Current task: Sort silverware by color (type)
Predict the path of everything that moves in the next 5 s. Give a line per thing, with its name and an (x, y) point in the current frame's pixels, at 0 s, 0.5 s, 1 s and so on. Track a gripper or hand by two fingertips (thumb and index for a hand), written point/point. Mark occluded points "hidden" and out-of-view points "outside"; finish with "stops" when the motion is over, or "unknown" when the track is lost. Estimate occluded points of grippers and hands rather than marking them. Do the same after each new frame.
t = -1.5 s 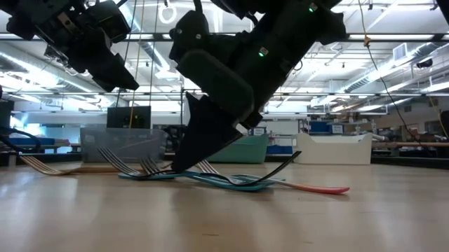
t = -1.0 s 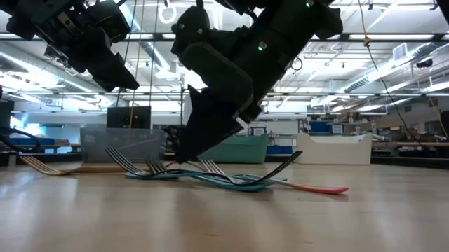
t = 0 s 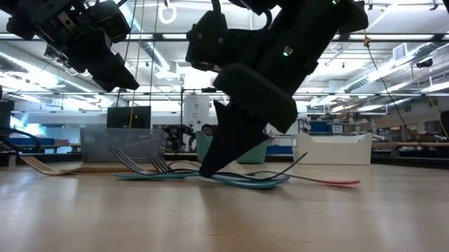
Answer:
teal-handled fork: (212, 174) (214, 174) (217, 175) (219, 175) (218, 175) (214, 176) (212, 176) (213, 166) (209, 110) (209, 104) (225, 111)
teal-handled fork: (212, 177) (215, 178) (217, 178) (220, 179) stops
teal-handled fork: (220, 176) (222, 177) (225, 178) (228, 178) stops
robot's right gripper: (211, 178)/(211, 177) (208, 152)/(208, 152) (187, 145)/(190, 144) (180, 155)/(183, 154) (190, 184)/(193, 181) (203, 193)/(203, 193) (198, 184)/(198, 183) (198, 169)/(198, 168) (196, 110)/(196, 110) (202, 106)/(202, 106) (226, 108)/(226, 108)

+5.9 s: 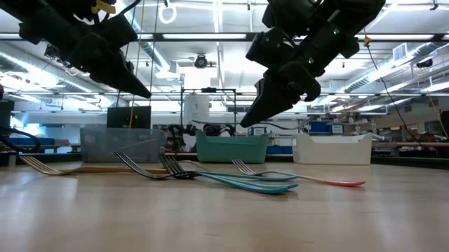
teal-handled fork: (253, 125) (257, 127) (265, 123) (279, 109) (295, 101) (305, 103) (311, 109) (320, 113) (326, 122) (332, 125) (337, 129)
robot's left gripper: (150, 95)/(148, 94) (153, 97)/(152, 97) (168, 71)/(167, 71) (171, 58)/(169, 56) (171, 46)/(168, 44) stops
robot's right gripper: (243, 125)/(243, 125) (244, 129)/(243, 129) (257, 126)/(257, 126) (268, 110)/(268, 110) (286, 102)/(286, 101) (294, 106)/(294, 106) (304, 111)/(305, 111) (314, 112)/(314, 112) (318, 123)/(319, 123) (324, 128)/(324, 127) (325, 131)/(325, 130)

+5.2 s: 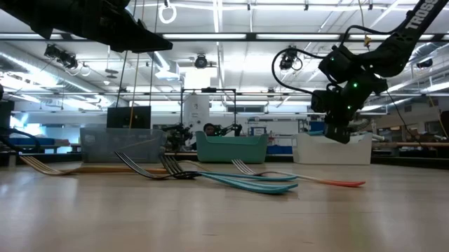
robot's right gripper: (325, 132)/(325, 131) (323, 134)/(323, 133) (325, 138)/(325, 137) (324, 149)/(324, 149) (321, 152)/(321, 152) (321, 152)/(322, 148) (316, 149)/(318, 144) (313, 140)/(316, 135) (314, 123)/(317, 118) (306, 110)/(309, 107) (293, 101)/(297, 98)

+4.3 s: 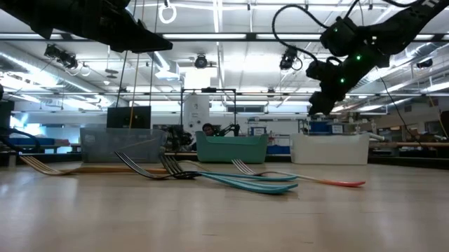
robot's left gripper: (171, 45)/(168, 44) (171, 45)/(168, 44) (171, 45)/(169, 43) (171, 44)/(169, 42) (170, 43)/(168, 41) (162, 42)/(158, 38) (149, 37)/(143, 31) (145, 41)/(140, 35) (144, 43)/(139, 37) (142, 46)/(137, 40) (142, 46)/(137, 40)
robot's right gripper: (309, 113)/(313, 109) (298, 105)/(302, 101) (288, 99)/(292, 98) (271, 100)/(275, 98) (235, 86)/(239, 86) (209, 86)/(214, 88) (192, 73)/(198, 77) (185, 50)/(192, 57) (172, 80)/(180, 87) (211, 152)/(214, 150) (218, 179)/(219, 174)

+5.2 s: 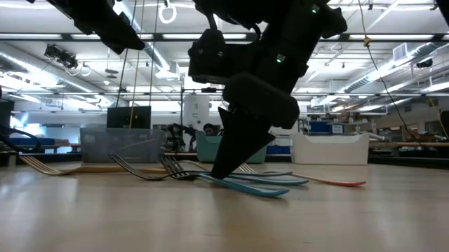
teal-handled fork: (200, 172) (200, 172) (200, 165) (200, 165) (201, 155) (208, 114) (224, 96) (244, 101) (262, 98) (273, 88) (283, 78)
robot's right gripper: (218, 180)/(219, 176) (213, 175)/(214, 174) (213, 168)/(213, 167) (213, 169)/(214, 168) (210, 159)/(210, 159) (212, 114)/(213, 114) (237, 101)/(237, 101) (254, 104)/(254, 103) (272, 101)/(272, 100) (283, 90)/(282, 89) (291, 75)/(290, 74)

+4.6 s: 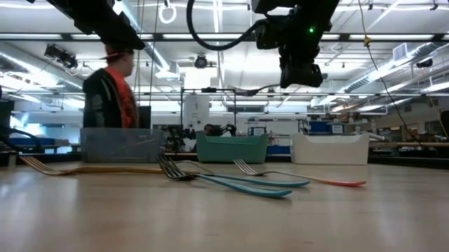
teal-handled fork: (275, 86) (286, 76) (291, 76) (292, 78) (296, 83) (305, 89) (311, 98) (313, 110) (319, 117) (326, 122) (331, 125)
hand on the left: outside outside outside outside outside outside outside (271, 114)/(268, 115) (273, 108)/(269, 109) (272, 105)/(267, 105) (268, 104)/(263, 106)
robot's right gripper: (284, 86)/(284, 85) (292, 74)/(292, 72) (297, 77)/(297, 76) (296, 77)/(296, 76) (302, 88)/(302, 87) (310, 94)/(310, 93) (307, 100)/(307, 98) (311, 112)/(311, 111) (318, 119)/(318, 118) (320, 122)/(320, 121) (324, 125)/(325, 124)

